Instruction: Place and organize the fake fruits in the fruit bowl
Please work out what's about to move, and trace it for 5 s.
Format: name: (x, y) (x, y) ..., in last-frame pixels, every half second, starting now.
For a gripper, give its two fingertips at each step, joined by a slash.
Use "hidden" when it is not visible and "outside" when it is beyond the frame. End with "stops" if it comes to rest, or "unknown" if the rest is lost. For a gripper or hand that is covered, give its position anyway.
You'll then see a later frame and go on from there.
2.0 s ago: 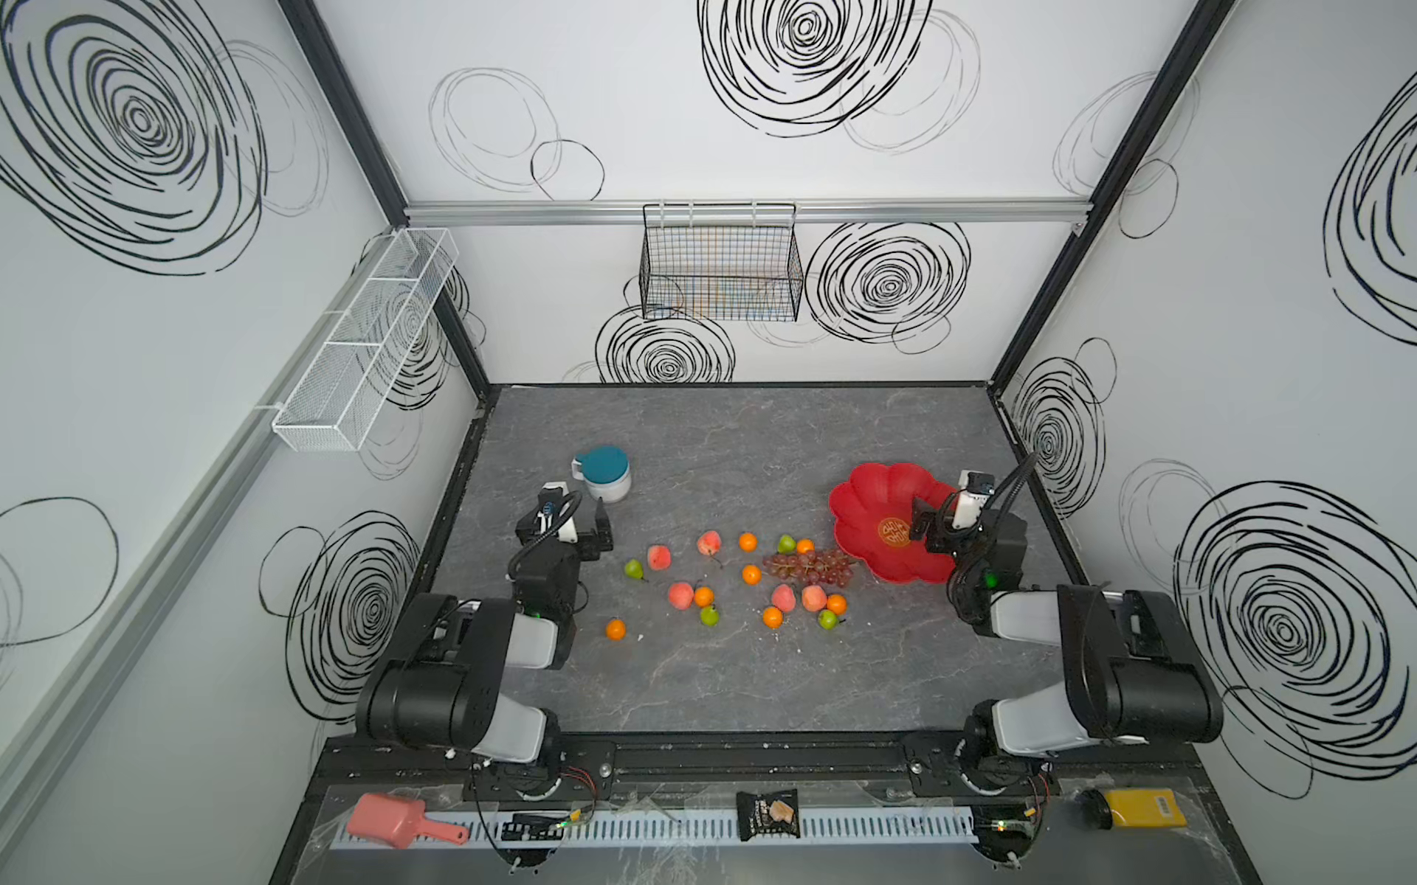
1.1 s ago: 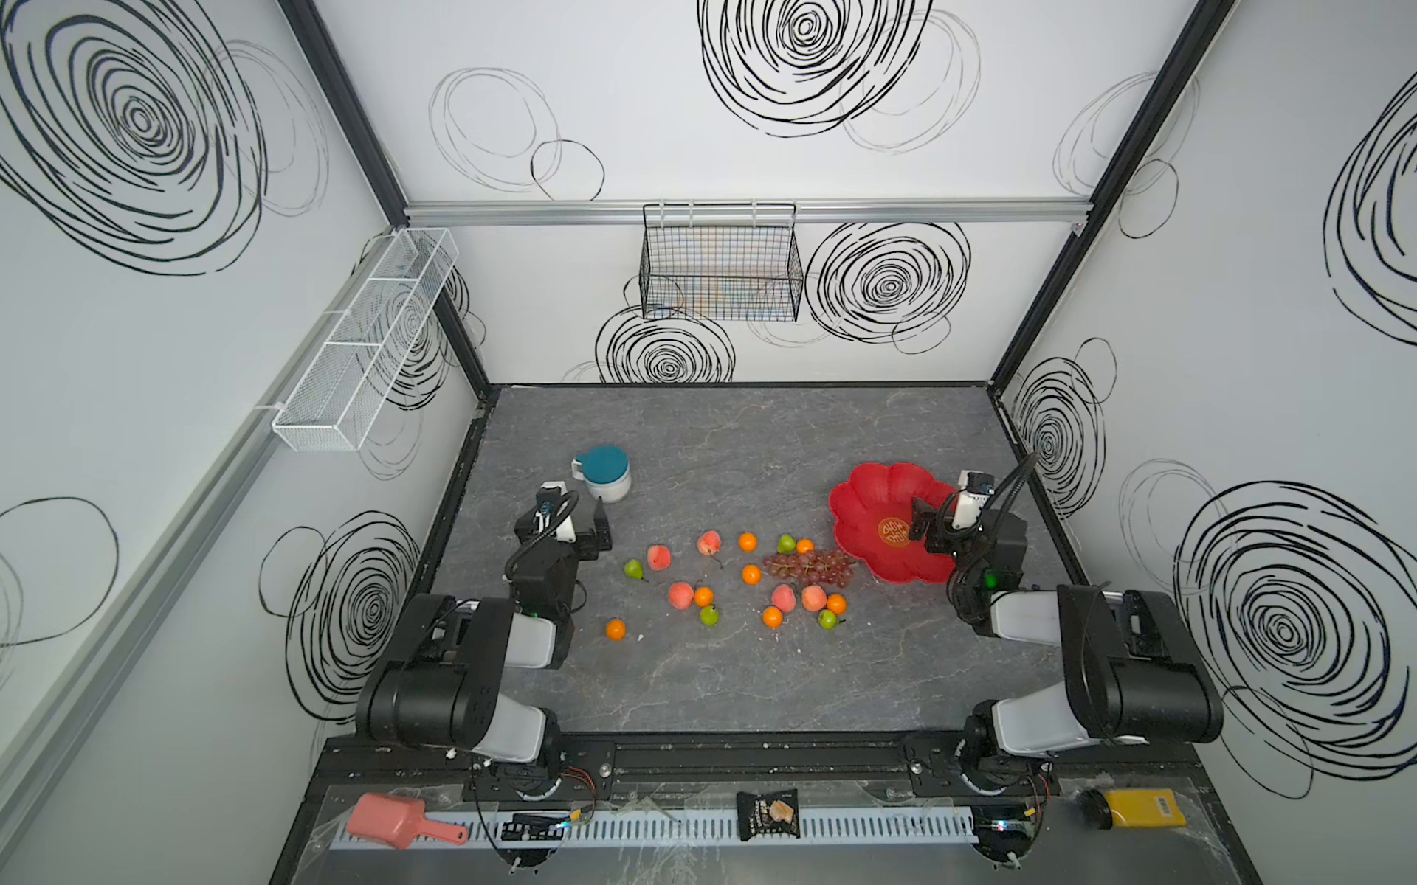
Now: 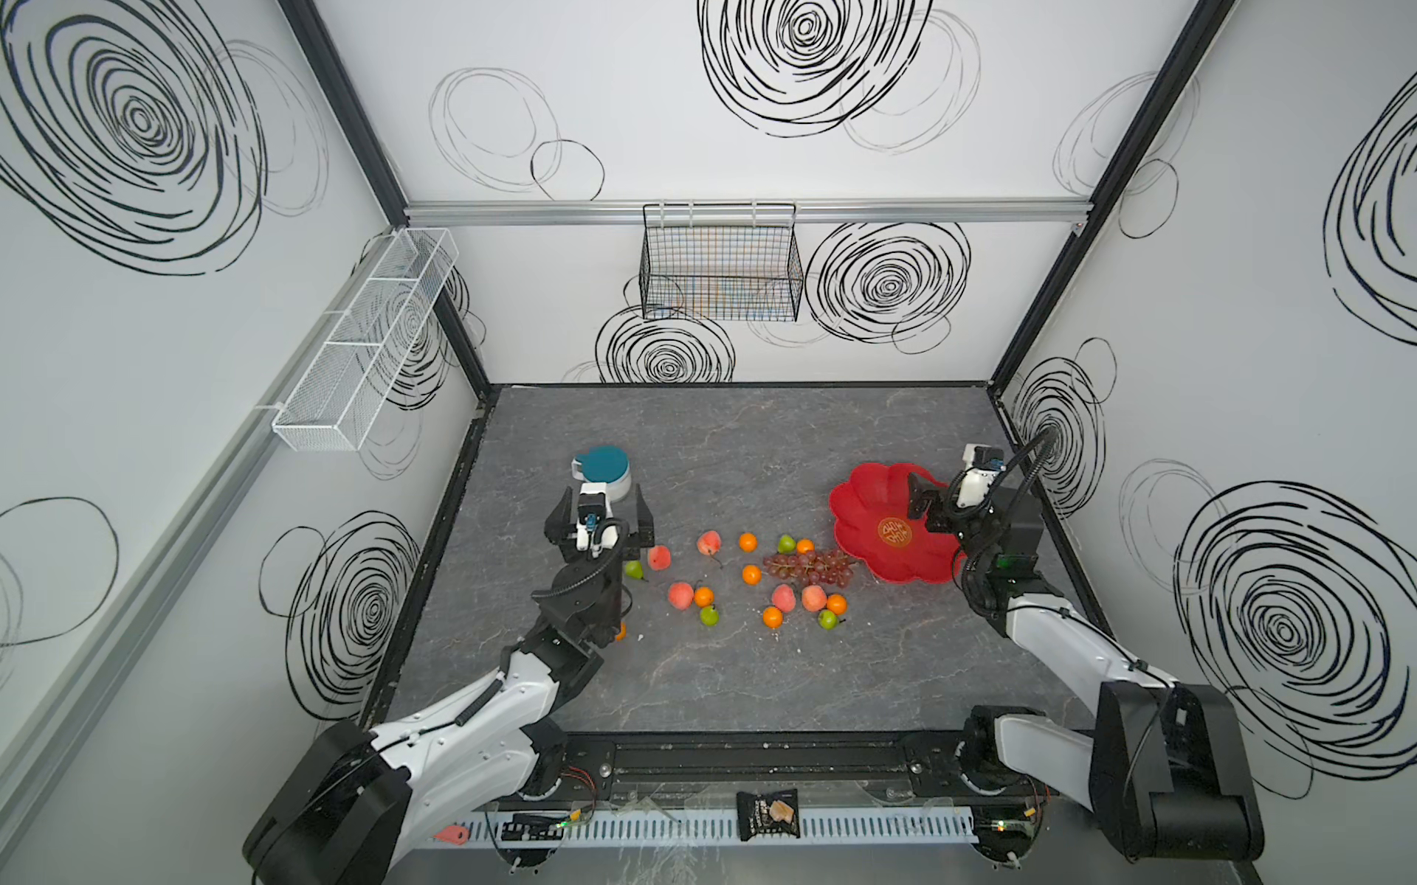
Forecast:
red flower-shaped bowl: (899, 520) (899, 520) (899, 520) (899, 520) (899, 520) (899, 520) (912, 505) (848, 474) (779, 470) (752, 474) (752, 475)
robot's left gripper: (573, 490)/(637, 488) (599, 498)/(659, 492) (698, 538)/(753, 557) (800, 546)/(852, 582) (808, 549)/(859, 588) (811, 551)/(861, 591) (806, 545)/(856, 583) (719, 498)/(772, 517) (639, 520)/(691, 521) (645, 529)/(697, 531) (650, 532)/(701, 535)
robot's right gripper: (912, 478)/(967, 481) (941, 495)/(985, 528) (935, 572)/(970, 607) (939, 572)/(960, 594) (935, 572)/(943, 582) (941, 572)/(943, 575) (954, 565)/(955, 566) (906, 508)/(906, 509) (814, 503)/(815, 504) (798, 502)/(799, 503) (794, 494)/(809, 505)

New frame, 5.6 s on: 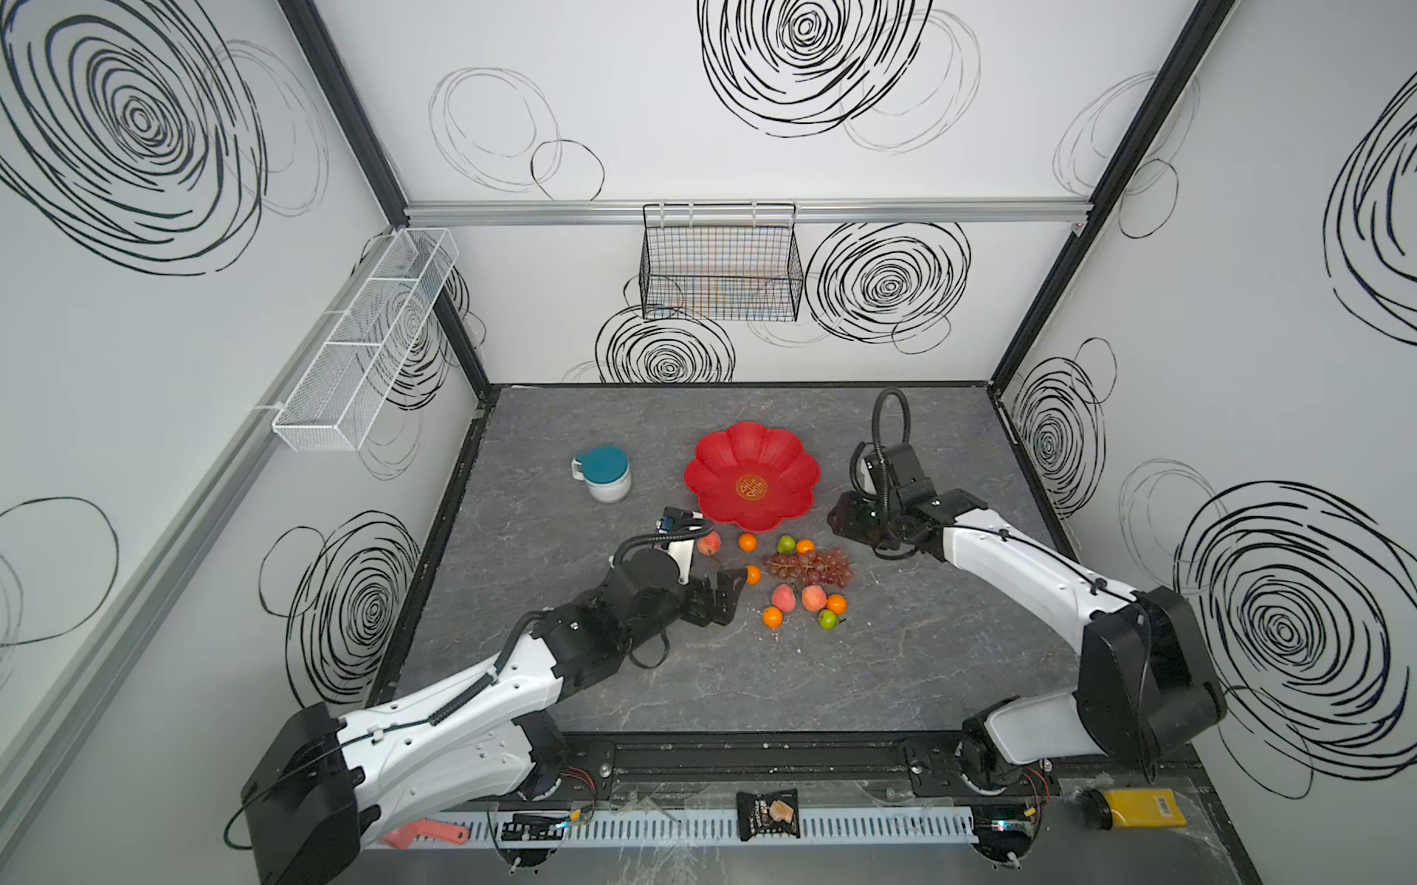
bunch of red grapes: (808, 569) (808, 569) (808, 569) (808, 569) (808, 569) (808, 569) (811, 568) (828, 564) (853, 544) (842, 495) (786, 477)
robot's left gripper: (699, 560)/(748, 576) (771, 573)/(822, 602) (785, 575)/(835, 607) (786, 577)/(836, 609) (784, 581)/(835, 614) (776, 586)/(826, 619) (766, 586)/(817, 618) (759, 578)/(811, 608) (753, 555)/(806, 579) (724, 517)/(777, 529) (677, 502)/(729, 504)
robot's right gripper: (828, 518)/(849, 526) (872, 557)/(883, 566) (860, 552)/(869, 562) (855, 554)/(864, 564) (846, 556)/(854, 566) (845, 562)/(850, 566) (849, 563)/(849, 564) (864, 548)/(864, 548) (883, 517)/(883, 517) (856, 459)/(856, 459) (792, 445)/(792, 445)

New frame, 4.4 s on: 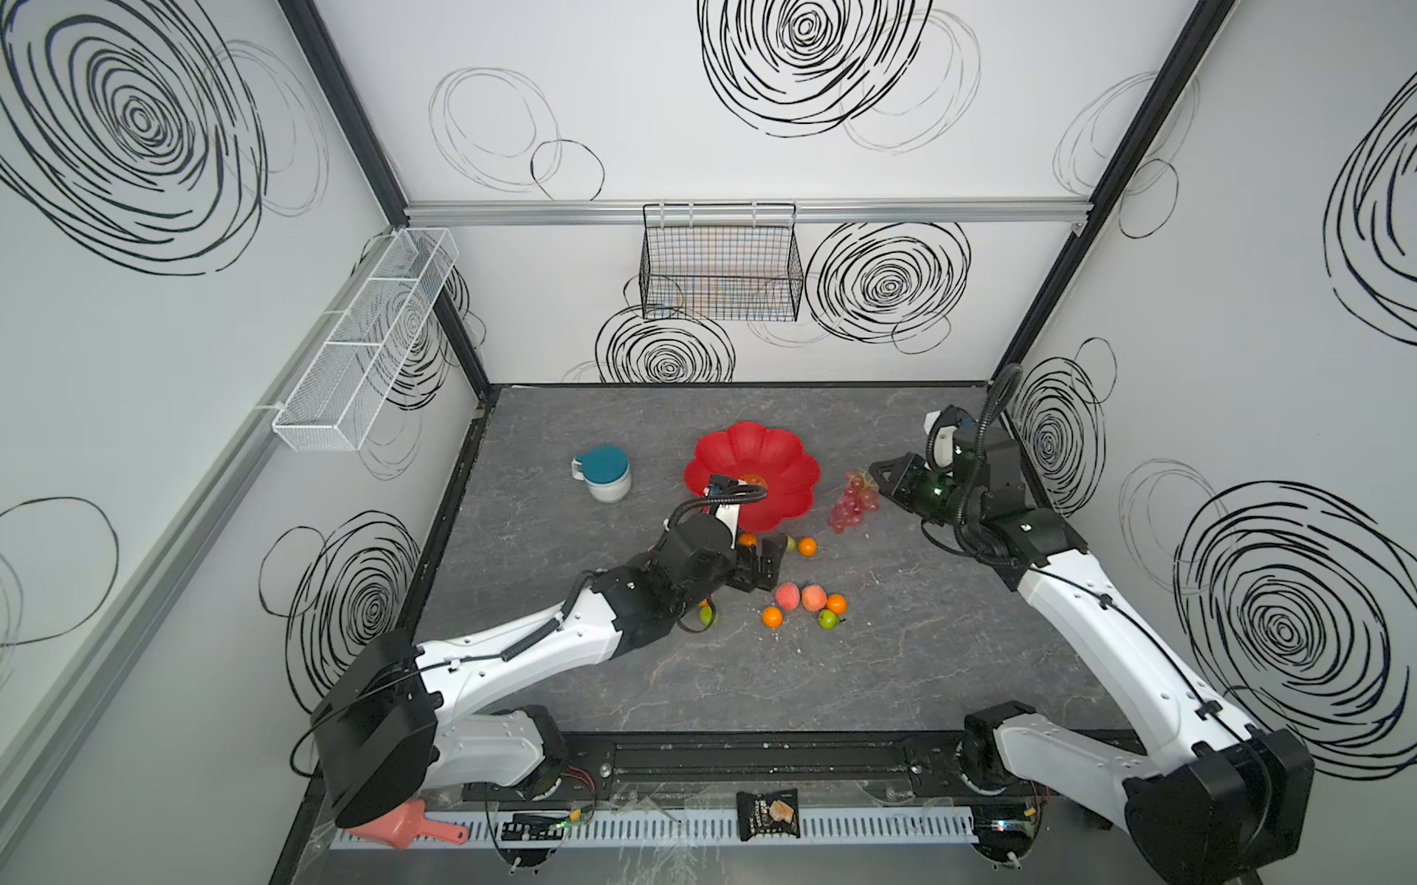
bunch of red grapes: (855, 500) (793, 476) (757, 485) (773, 491) stops
robot's left gripper: (734, 526)/(787, 541) (682, 499)/(734, 502) (676, 506)/(727, 509) (682, 514)/(733, 517) (686, 520)/(736, 524) (693, 520)/(743, 525) (695, 519)/(745, 526) (715, 579)/(763, 594) (719, 602)/(766, 614) stops
robot's right gripper: (871, 468)/(871, 468) (801, 446)/(801, 446) (768, 459)/(768, 459) (796, 465)/(796, 465) (802, 458)/(802, 458) (807, 458)/(813, 461) (815, 447)/(829, 453) (821, 525)/(838, 528) (797, 577)/(815, 575) (795, 593)/(816, 588) (792, 600)/(818, 592)

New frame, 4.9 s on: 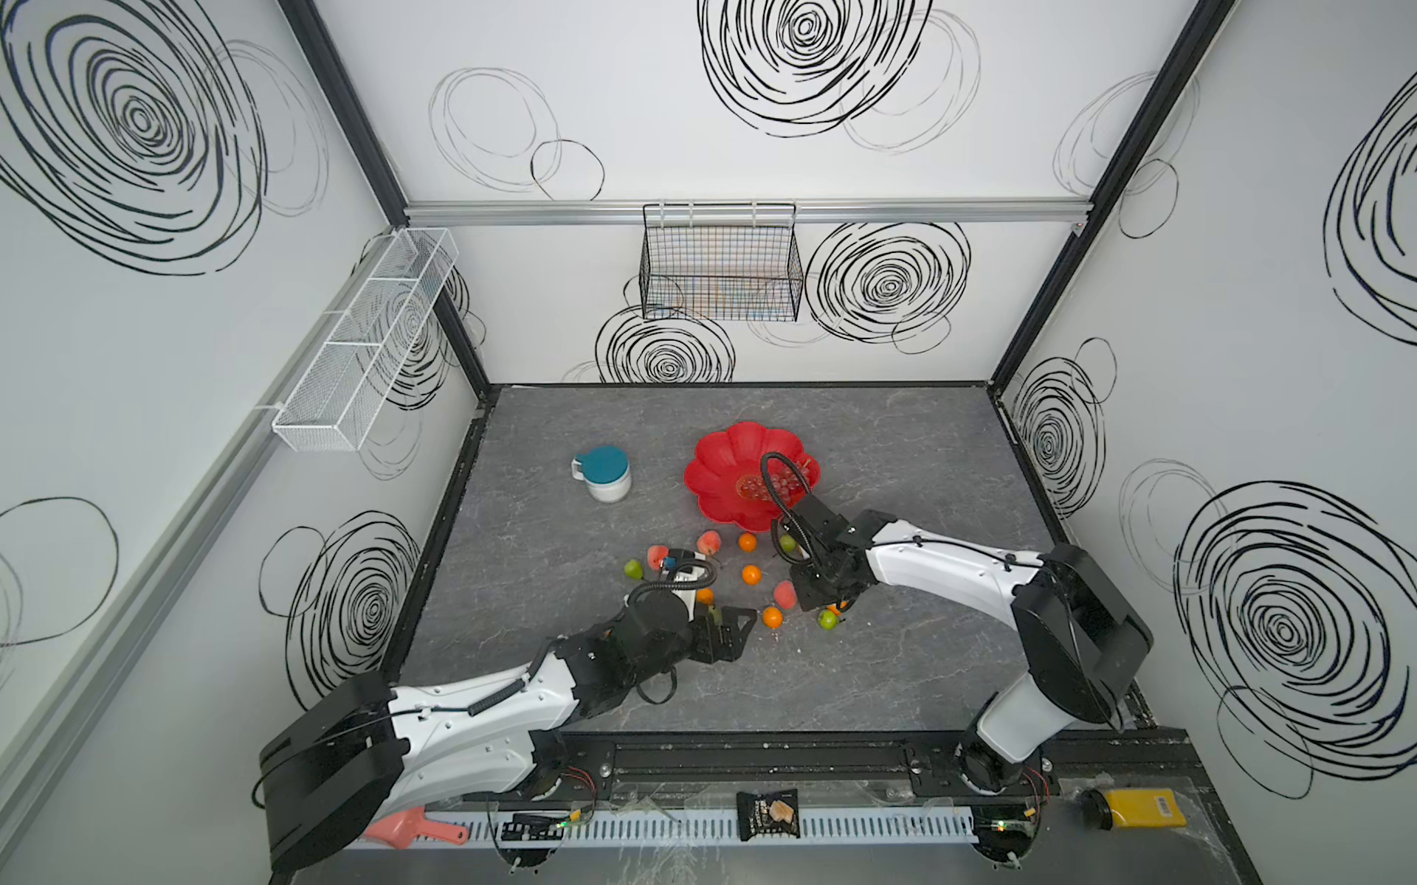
pink peach: (786, 595) (782, 593) (782, 593) (777, 593) (789, 574) (796, 564) stops
robot's left gripper: (714, 609)/(758, 617) (714, 610)/(758, 617) (713, 609)/(757, 616) (723, 585)/(769, 595) (713, 565)/(759, 571) (686, 543)/(730, 542) (677, 526)/(722, 521) (679, 530)/(723, 524) (679, 531)/(723, 525) (678, 527)/(723, 524) (713, 561)/(759, 571)
robot's right gripper: (793, 599)/(818, 592) (791, 602)/(817, 595) (792, 604)/(815, 597) (795, 595)/(816, 591) (794, 572)/(815, 569) (775, 522)/(796, 520) (750, 504)/(769, 501) (751, 508)/(770, 505) (748, 514)/(770, 510) (748, 505)/(774, 500) (791, 525)/(818, 524)

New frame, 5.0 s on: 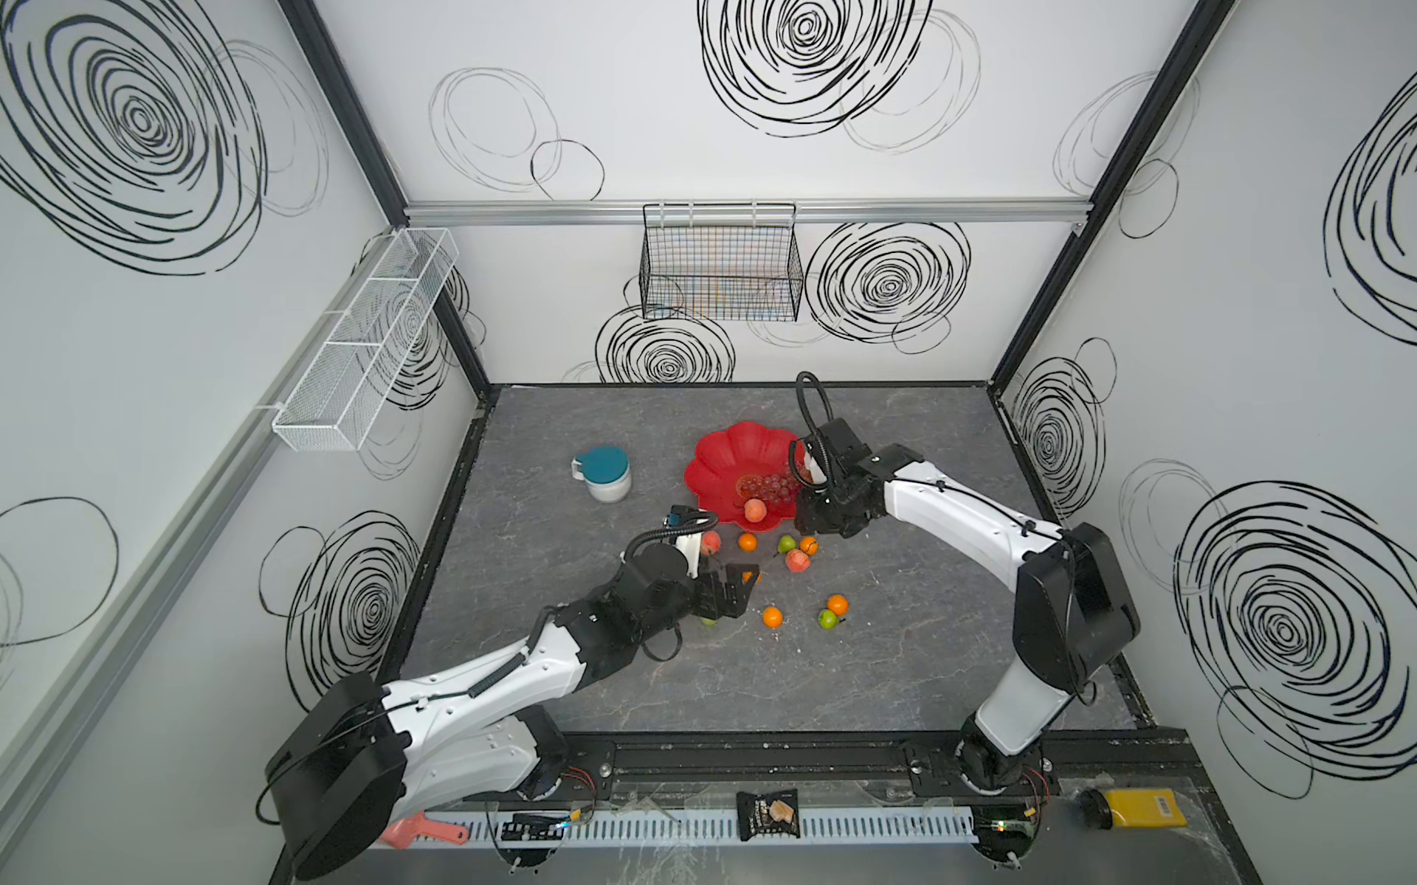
pink peach: (797, 562) (797, 562) (797, 562) (797, 562) (797, 562) (800, 554) (794, 531) (776, 511) (773, 509) (780, 506) (784, 504)
robot's left gripper: (713, 561)/(759, 571) (737, 579)/(784, 592) (738, 577)/(785, 590) (738, 578)/(785, 590) (740, 576)/(787, 588) (738, 572)/(785, 583) (706, 545)/(752, 549) (692, 535)/(737, 533) (695, 536)/(739, 534) (697, 532)/(740, 530) (694, 547)/(740, 550)
robot's right gripper: (791, 525)/(818, 524) (791, 543)/(814, 542) (796, 548)/(811, 547) (799, 547)/(808, 547) (802, 547)/(805, 547) (806, 541)/(806, 541) (799, 511)/(799, 511) (781, 493)/(781, 493) (782, 496)/(786, 496) (778, 492)/(794, 492) (780, 500)/(804, 498)

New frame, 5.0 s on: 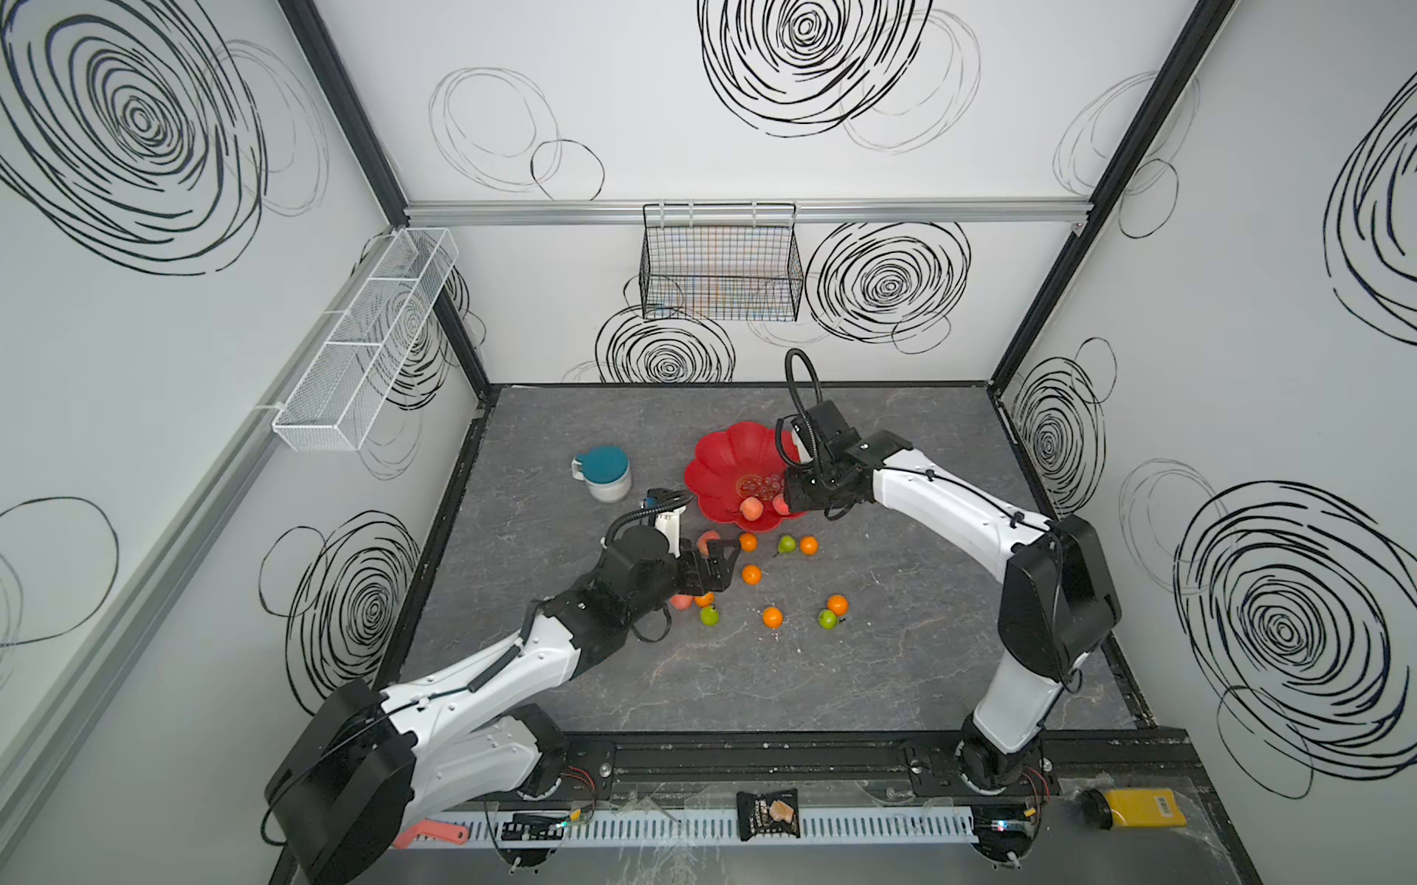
pink peach: (708, 542) (708, 542) (708, 542) (708, 542) hidden hidden hidden hidden (746, 502) (772, 493) (773, 498)
robot's left gripper: (695, 544)/(741, 547) (665, 585)/(711, 583) (644, 583)/(683, 573) (638, 581)/(675, 568) (637, 581)/(674, 568) (637, 578)/(676, 565) (637, 579)/(677, 567) (638, 575)/(678, 565) (672, 566)/(716, 562) (694, 548)/(739, 544) (694, 541)/(738, 536)
robot's right gripper: (781, 497)/(805, 495) (755, 545)/(778, 541) (716, 566)/(736, 562) (699, 560)/(718, 555) (697, 562)/(715, 557) (702, 560)/(711, 558) (706, 561)/(708, 560) (706, 550)/(706, 550) (754, 514)/(754, 514) (768, 514)/(768, 514) (769, 514)/(769, 514)

